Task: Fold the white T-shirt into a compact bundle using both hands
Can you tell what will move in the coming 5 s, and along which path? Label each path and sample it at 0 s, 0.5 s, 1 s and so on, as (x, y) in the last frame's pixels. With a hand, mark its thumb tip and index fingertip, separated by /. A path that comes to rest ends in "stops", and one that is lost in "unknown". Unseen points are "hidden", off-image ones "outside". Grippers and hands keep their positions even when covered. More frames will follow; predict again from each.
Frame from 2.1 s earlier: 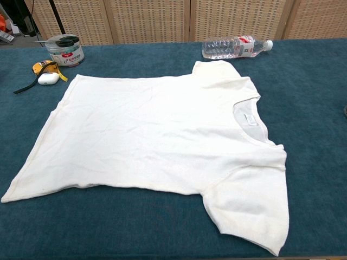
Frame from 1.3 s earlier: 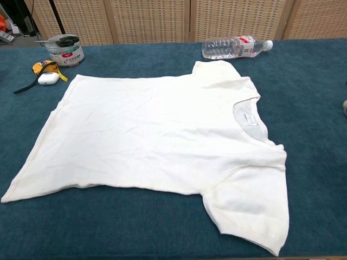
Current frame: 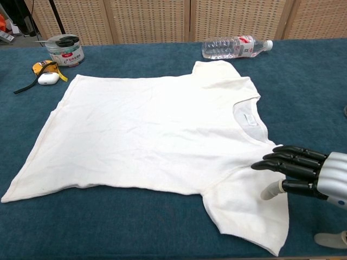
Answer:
right robot hand: (316, 238)/(263, 197) (303, 233)/(255, 193) (290, 226)/(249, 188) (285, 222)/(252, 190) (281, 219)/(257, 194) (278, 217)/(261, 195) (266, 196)/(257, 189) (273, 195)/(263, 188) (279, 192)/(268, 184) (281, 188)/(269, 180) (281, 187)/(269, 179)

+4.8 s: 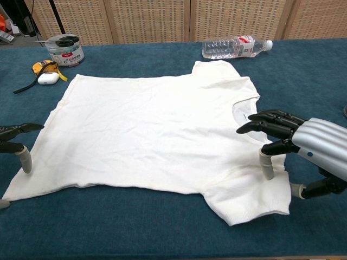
white T-shirt: (162, 139) (162, 139) (162, 138) (162, 137) (162, 137) (162, 138) (162, 146) (157, 161) (155, 164) (152, 145) (146, 127)
left robot hand: (8, 204)/(28, 172) (12, 200)/(25, 175) (15, 181)/(23, 168) (14, 161)/(24, 162) (9, 150)/(18, 158) (0, 149)/(4, 153) (0, 168)/(0, 171) (0, 200)/(0, 200) (0, 179)/(0, 179) (8, 119)/(11, 119) (17, 84)/(22, 84)
right robot hand: (281, 187)/(269, 178) (281, 188)/(269, 180) (281, 188)/(269, 179) (282, 188)/(270, 180) (283, 188)/(270, 180) (286, 200)/(274, 192) (304, 215)/(291, 206) (316, 253)/(301, 244) (309, 224)/(292, 216) (287, 147)/(272, 140) (253, 99)/(242, 93)

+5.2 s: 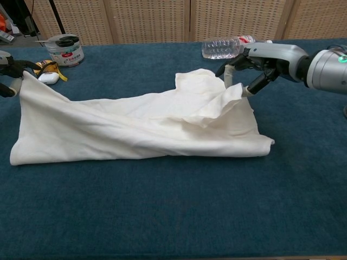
white T-shirt: (143, 123) (137, 118) (138, 119) (137, 116) (136, 112) stops
left robot hand: (19, 81)/(24, 81) (16, 84)/(20, 84) (36, 105)/(41, 92) (27, 88)/(34, 51) (9, 64)/(14, 20) (5, 68)/(13, 26) (1, 69)/(11, 29) (3, 78)/(16, 35) (11, 94)/(31, 55) (14, 114)/(40, 87) (28, 121)/(52, 97)
right robot hand: (237, 94)/(229, 88) (223, 95)/(216, 89) (224, 94)/(218, 88) (224, 79)/(219, 74) (223, 67)/(219, 62) (218, 69)/(217, 58) (214, 63)/(220, 26) (211, 59)/(214, 17) (289, 88)/(276, 33) (339, 111)/(327, 50) (341, 108)/(334, 46)

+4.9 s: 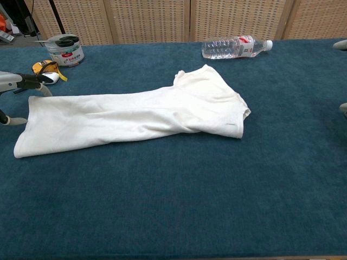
white T-shirt: (136, 112) (136, 112) (137, 112) (138, 111) (133, 110) (100, 110) (42, 112) (44, 111) (64, 110) (70, 112) (71, 114)
left robot hand: (26, 121)/(51, 97) (36, 121)/(57, 99) (41, 117)/(61, 98) (46, 110)/(60, 96) (38, 96)/(44, 90) (23, 88)/(26, 83) outside outside (63, 81)/(73, 69) (77, 89)/(97, 58) (56, 95)/(84, 52)
right robot hand: (340, 108)/(333, 46) (341, 107)/(336, 45) (341, 107)/(335, 45) (340, 107)/(333, 45) (339, 107)/(331, 45) (338, 108)/(330, 46) (336, 110)/(326, 48) (337, 108)/(327, 46) (341, 103)/(333, 40) stops

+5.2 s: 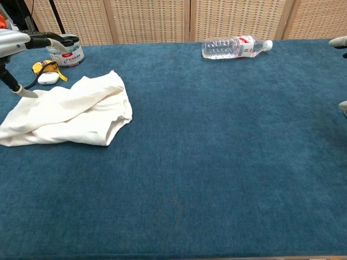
left robot hand: (37, 96)/(68, 52) (40, 108)/(66, 77) (41, 109)/(65, 85) (52, 105)/(67, 88) (60, 98)/(69, 88) (75, 106)/(94, 85) (84, 113)/(113, 68) (91, 114)/(115, 62) (104, 131)/(129, 83) (89, 93)/(104, 33) outside
right robot hand: (339, 106)/(330, 43) (338, 109)/(328, 47) (339, 107)/(330, 45) (340, 107)/(330, 44) (340, 107)/(330, 43) (339, 108)/(329, 45) (339, 109)/(328, 46) (339, 108)/(329, 45) (341, 107)/(330, 44) (340, 108)/(328, 44) (346, 100)/(338, 34)

